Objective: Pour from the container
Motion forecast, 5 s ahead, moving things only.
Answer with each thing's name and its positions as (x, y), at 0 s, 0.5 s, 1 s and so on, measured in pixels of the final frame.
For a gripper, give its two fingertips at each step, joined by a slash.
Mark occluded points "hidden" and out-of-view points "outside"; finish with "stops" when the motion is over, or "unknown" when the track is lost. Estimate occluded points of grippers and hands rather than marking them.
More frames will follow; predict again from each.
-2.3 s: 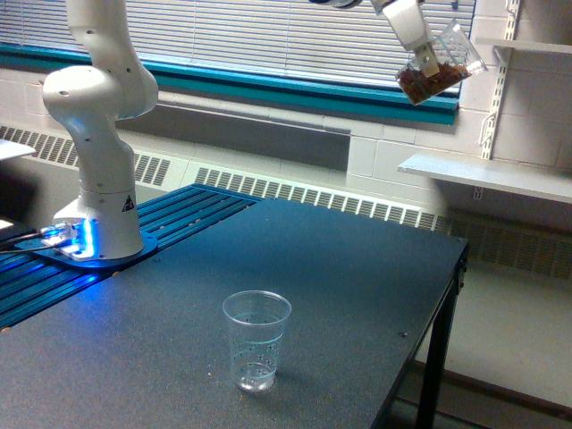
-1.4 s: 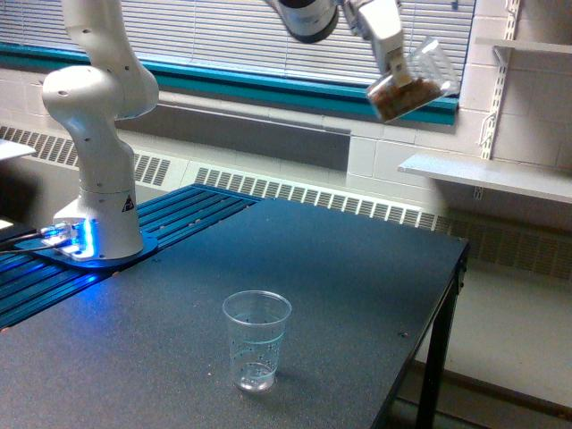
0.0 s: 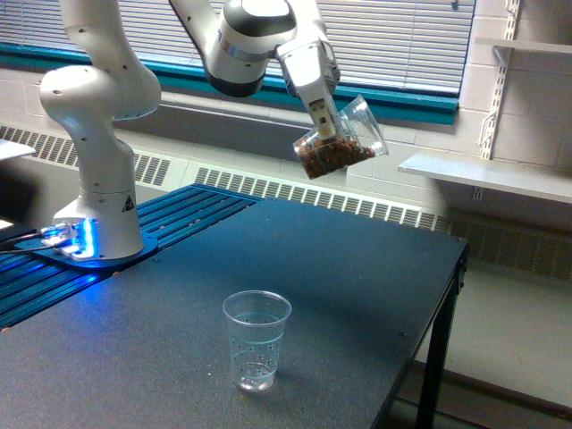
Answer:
clear plastic container: (341, 140) (323, 148) (306, 156) (278, 168) (246, 180) (226, 195) (216, 212) (204, 222) (198, 229) (199, 234) (204, 236)
brown almonds: (331, 156) (313, 164) (296, 171) (266, 183) (231, 196) (210, 210) (200, 225) (189, 232) (183, 238) (187, 243) (193, 246)
gripper: (336, 152)/(337, 154) (323, 162)/(324, 164) (310, 167)/(311, 169) (278, 178)/(280, 180) (242, 193)/(244, 195) (222, 204)/(225, 206) (213, 224)/(216, 226) (200, 230)/(203, 232) (192, 236)/(195, 238) (193, 241)/(196, 243) (198, 242)/(200, 244)

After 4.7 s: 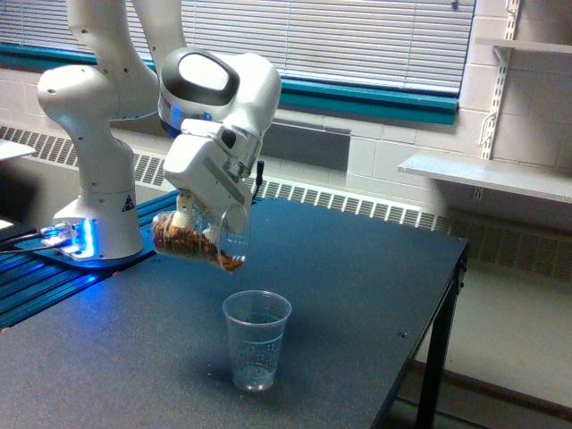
clear plastic container: (202, 235) (205, 237) (208, 240) (211, 241) (211, 241) (211, 241) (210, 242) (209, 245) (207, 248) (205, 249) (202, 250)
brown almonds: (190, 245) (195, 247) (199, 249) (203, 251) (206, 257) (209, 262) (212, 271) (215, 281) (219, 291) (224, 304) (230, 317)

